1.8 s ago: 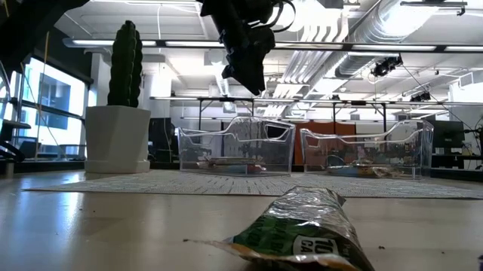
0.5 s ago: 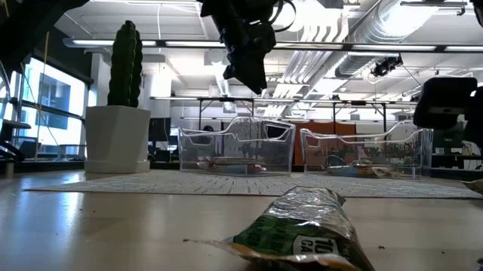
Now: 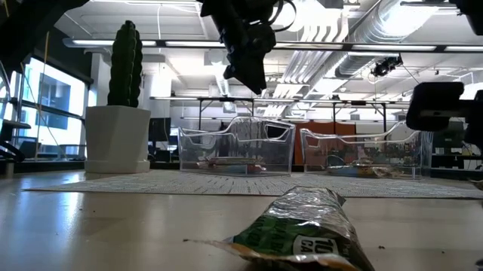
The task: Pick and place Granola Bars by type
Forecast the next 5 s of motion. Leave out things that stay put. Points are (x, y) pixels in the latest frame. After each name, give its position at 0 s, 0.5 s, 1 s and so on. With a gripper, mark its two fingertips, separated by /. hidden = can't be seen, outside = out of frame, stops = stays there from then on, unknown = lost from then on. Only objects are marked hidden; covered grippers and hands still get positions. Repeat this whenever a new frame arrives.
green and silver granola bar: (296, 230) (296, 230) (296, 230) (296, 230) (296, 230) (296, 230) (296, 230) (296, 230) (296, 230) (301, 230) (326, 226)
blue and orange granola bar: (481, 185) (343, 116) (280, 118) (229, 125) (226, 151) (225, 152) (225, 152) (226, 155) stops
robot's left gripper: (261, 93)/(265, 88) (254, 95)/(258, 91) (223, 67)/(228, 67) (218, 66)/(223, 66) (216, 67)/(221, 66) (211, 71)/(215, 68) (255, 53)/(264, 35) (296, 87)/(321, 57) (289, 152)/(315, 135) (283, 200)/(313, 188) (301, 215)/(313, 211)
robot's right gripper: outside (351, 121)/(342, 114) (255, 52)/(256, 52) (231, 129)/(233, 128) (230, 136)/(233, 133) (270, 63)/(271, 60) outside/(324, 6) (347, 1)/(337, 13) outside/(338, 8) stops

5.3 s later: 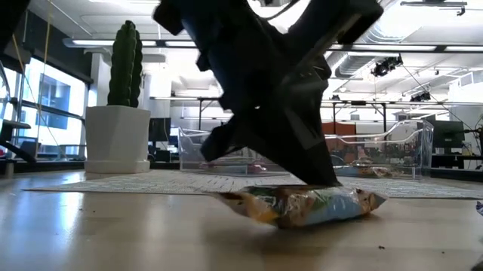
green and silver granola bar: (299, 205) (307, 190) (310, 184) (310, 184) (310, 184) (311, 184) (335, 149) (327, 86) (326, 116) (328, 130) (341, 161)
robot's left gripper: (332, 193)/(333, 192) (335, 172)/(335, 172) (332, 164)/(335, 163) (330, 163)/(347, 155) (314, 165)/(335, 166) (313, 195)/(337, 198) (356, 141)/(368, 139) (340, 82)/(347, 80) (335, 115)/(339, 112) (333, 126)/(338, 124) (333, 129)/(342, 125)
robot's right gripper: outside/(339, 9) (365, 7)/(351, 18) (365, 7)/(351, 18) (365, 7)/(351, 18) (364, 7)/(351, 18) (365, 7)/(351, 18) (380, 10)/(366, 23) (417, 10)/(406, 22) (404, 54)/(394, 64) (400, 70)/(390, 79) (400, 98)/(390, 105)

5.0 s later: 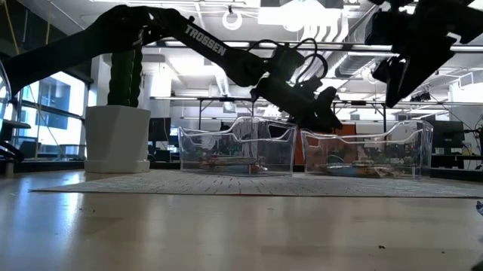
light blue granola bar: hidden hidden hidden hidden hidden hidden hidden hidden (345, 74) (351, 113) (354, 157)
dark blue and silver snack bar: (481, 210) (481, 210) (481, 210) (480, 213) (476, 219) stops
robot's left gripper: (333, 129)/(342, 125) (327, 75)/(333, 66) (274, 35)/(277, 24) (271, 35)/(274, 22) (273, 16)/outside (269, 5)/outside (269, 6)/outside outside outside outside outside
robot's right gripper: (400, 98)/(390, 105) (432, 96)/(413, 105) outside outside outside outside outside outside (351, 67)/(347, 64) (357, 122)/(360, 121) (361, 143)/(364, 140)

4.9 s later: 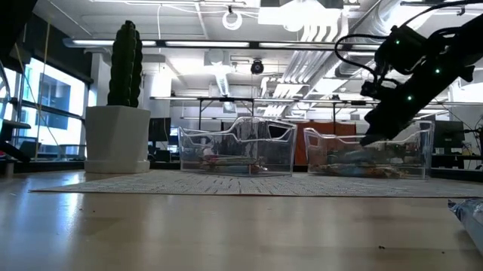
dark blue and silver snack bar: (474, 221) (474, 221) (474, 221) (474, 221) (461, 225) (446, 230) (253, 39) hidden hidden hidden hidden
robot's left gripper: outside outside (241, 3)/outside outside outside outside outside outside outside outside outside
robot's right gripper: (362, 145)/(365, 142) (327, 98)/(328, 97) (400, 27)/(369, 28) outside/(431, 88) outside outside/(454, 253) (267, 67)/(255, 62) outside outside outside (175, 6)/(175, 4)

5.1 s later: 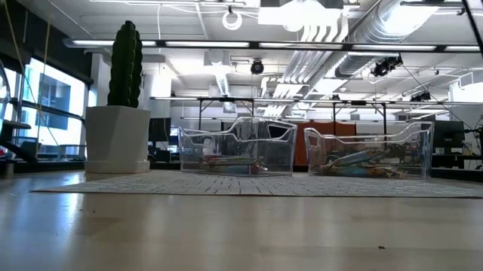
robot's left gripper: outside (105, 11)/outside (112, 11)/outside (102, 28)/(88, 15) (101, 47)/(86, 39) stops
robot's right gripper: (217, 0)/(217, 1) (336, 41)/(333, 41) (371, 29)/(367, 31) (379, 32)/(378, 34) (376, 43)/(376, 45) stops

